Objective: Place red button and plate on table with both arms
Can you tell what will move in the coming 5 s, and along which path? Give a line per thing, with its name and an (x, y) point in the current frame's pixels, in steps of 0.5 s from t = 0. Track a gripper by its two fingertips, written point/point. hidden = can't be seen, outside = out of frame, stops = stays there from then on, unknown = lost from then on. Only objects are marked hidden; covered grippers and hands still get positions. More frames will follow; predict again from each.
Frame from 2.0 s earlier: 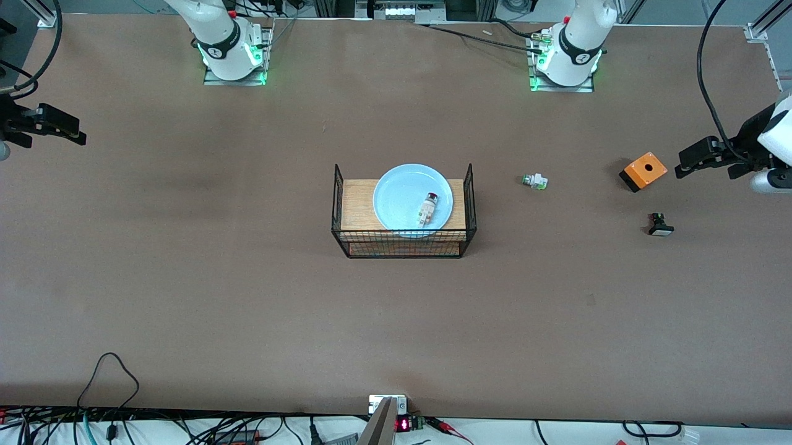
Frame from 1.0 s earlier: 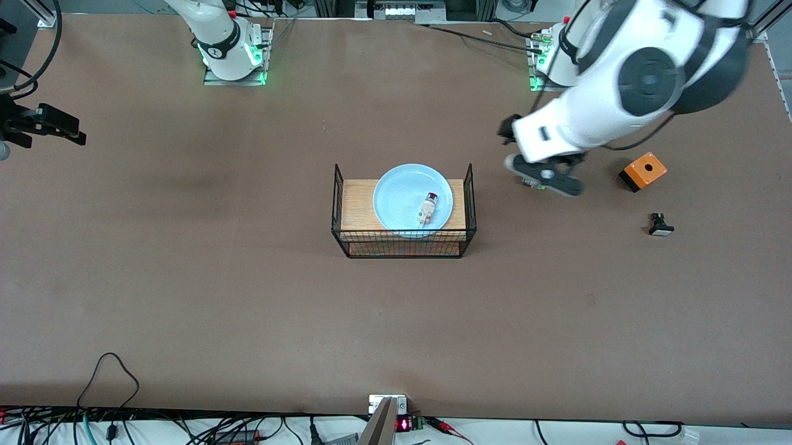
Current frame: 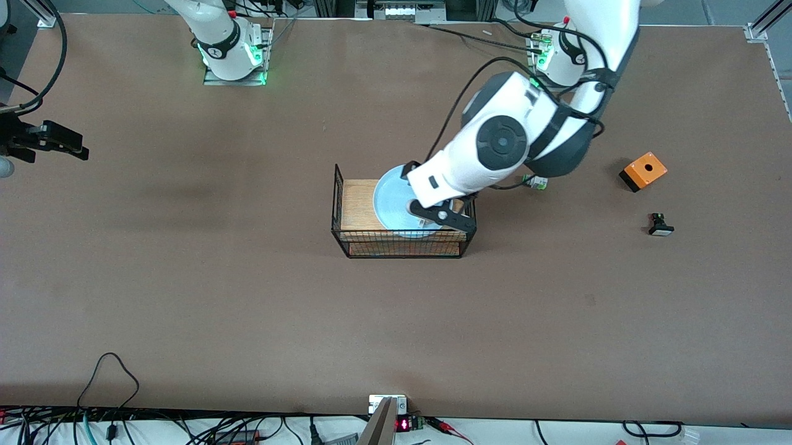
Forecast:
red button with white-green body: hidden hidden hidden hidden hidden hidden hidden (549, 214) (615, 230) (662, 226) (655, 215)
robot's left gripper: (412, 181)/(449, 194) (401, 186)/(437, 199) (406, 199)/(441, 213) (404, 202)/(439, 215) (404, 200)/(436, 212) (413, 203)/(426, 208) (428, 184)/(442, 189) (505, 189)/(522, 192) (600, 220)/(616, 220) (645, 215)/(660, 214) (642, 204)/(657, 204)
robot's right gripper: (36, 158)/(85, 156) (48, 158)/(94, 158) (53, 158)/(98, 159) (67, 156)/(111, 161) (76, 155)/(120, 161) (101, 152)/(145, 160) (124, 145)/(165, 162) (166, 136)/(204, 159) (215, 143)/(246, 171) (269, 157)/(294, 188) (301, 163)/(327, 192)

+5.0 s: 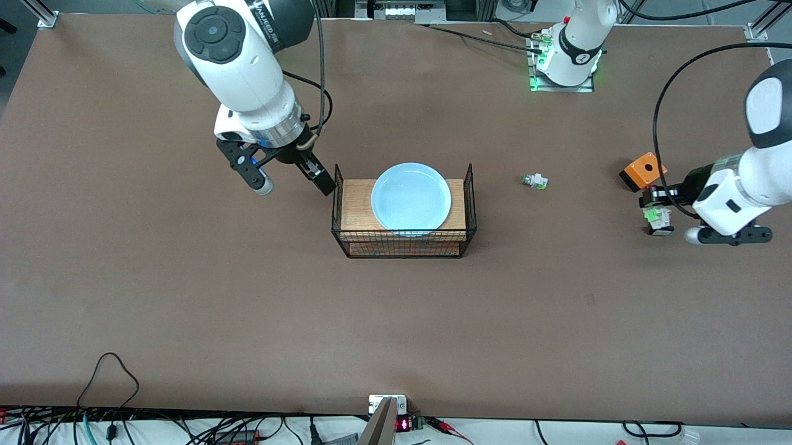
red button with white-green body: (655, 215) (629, 210) (607, 214) (594, 218) stops
light blue plate: (411, 199) (411, 199) (411, 199) (411, 199) (411, 199) (411, 199) (411, 199) (414, 200) (419, 201) (411, 199) (388, 193)
robot's left gripper: (642, 203)/(656, 203) (619, 202)/(632, 202) (600, 205)/(611, 205) (584, 216)/(596, 216) (588, 212)/(620, 214) (628, 200)/(669, 203) (660, 189)/(706, 191) (668, 186)/(715, 185) (676, 190)/(724, 188) stops
robot's right gripper: (302, 163)/(327, 192) (334, 167)/(355, 198) (353, 165)/(378, 193) (352, 165)/(372, 196) (356, 177)/(375, 207) (362, 181)/(384, 207) (367, 187)/(385, 206) (375, 188)/(387, 200) (390, 184)/(393, 187) (387, 176)/(388, 178) (354, 160)/(354, 161)

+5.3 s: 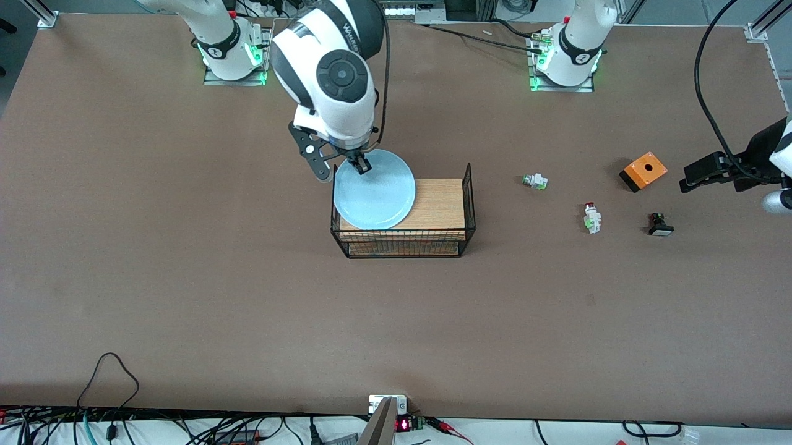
light blue plate: (374, 189) (370, 194) (366, 199) (363, 204) (367, 202) (373, 193) (381, 167) (379, 122) (332, 94) (260, 118) (192, 169)
robot's left gripper: (682, 188)/(733, 187) (685, 191)/(736, 191) (683, 179)/(733, 179) (683, 178)/(733, 178) (690, 179)/(739, 177) (701, 180)/(749, 176) (700, 180)/(749, 177) (702, 181)/(750, 177) (702, 181)/(750, 177) (700, 180)/(748, 177) (693, 179)/(741, 177)
robot's right gripper: (351, 158)/(352, 159) (346, 163)/(346, 165) (349, 161)/(350, 162) (344, 165)/(344, 166) (354, 161)/(354, 163) (356, 157)/(357, 159) (365, 140)/(366, 141) (361, 85)/(361, 86) (309, 47)/(310, 48) (204, 90)/(205, 91) (133, 156)/(134, 156)

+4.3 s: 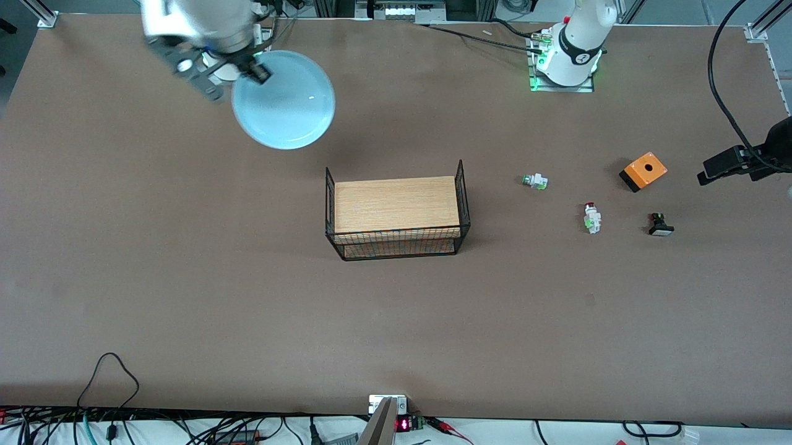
light blue plate: (283, 100) (215, 151) (169, 195) (169, 226) (172, 253) (192, 266) (201, 272) stops
robot's left gripper: (701, 181)/(749, 177) (696, 180)/(744, 177) (682, 176)/(730, 175) stops
robot's right gripper: (244, 71)/(245, 72) (152, 130)/(154, 131) (118, 192)/(119, 192) (122, 231)/(124, 231) (130, 255)/(131, 255) (157, 268)/(159, 268) (162, 276)/(168, 276) (151, 279)/(175, 278) (160, 272)/(193, 271) (149, 270)/(184, 268) (105, 241)/(146, 237)

